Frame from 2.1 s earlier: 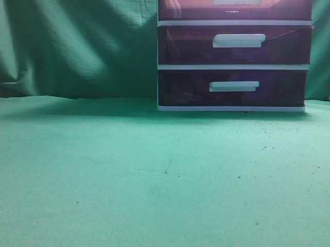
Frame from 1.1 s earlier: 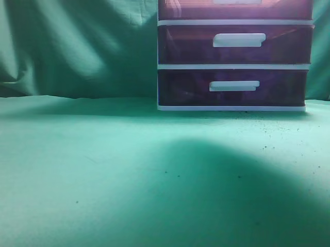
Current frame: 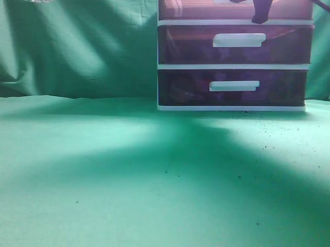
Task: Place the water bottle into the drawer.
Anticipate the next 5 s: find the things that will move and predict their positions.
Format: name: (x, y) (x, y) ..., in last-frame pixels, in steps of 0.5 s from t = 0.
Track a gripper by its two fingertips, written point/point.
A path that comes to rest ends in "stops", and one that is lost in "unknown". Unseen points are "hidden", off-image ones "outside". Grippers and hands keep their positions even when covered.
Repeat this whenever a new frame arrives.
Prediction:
translucent purple drawer with white handle: (235, 8) (242, 7) (245, 6) (246, 7) (246, 7) (246, 7) (246, 7) (246, 7) (246, 7) (245, 7) (242, 7)
clear water bottle: (40, 1) (38, 1) hidden hidden hidden (175, 3) (181, 4) (224, 5) (245, 5) (245, 5) (236, 7)
right gripper: (256, 21)/(232, 1) (279, 15)/(277, 0) (300, 11)/(300, 0) (306, 16)/(305, 0) (306, 16)/(305, 0) (306, 17)/(305, 0) (306, 18)/(306, 0) (307, 19)/(306, 0) (306, 18)/(305, 0) (298, 13)/(296, 0) (280, 8)/(276, 0)

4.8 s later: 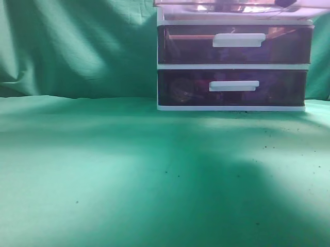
clear water bottle: (237, 5) (235, 9) (233, 10) (231, 11) stops
right gripper: (283, 6)/(277, 0) (274, 13)/(273, 0) (267, 11)/(258, 0) (260, 9)/(244, 0) (255, 8)/(233, 1) outside outside outside outside outside outside

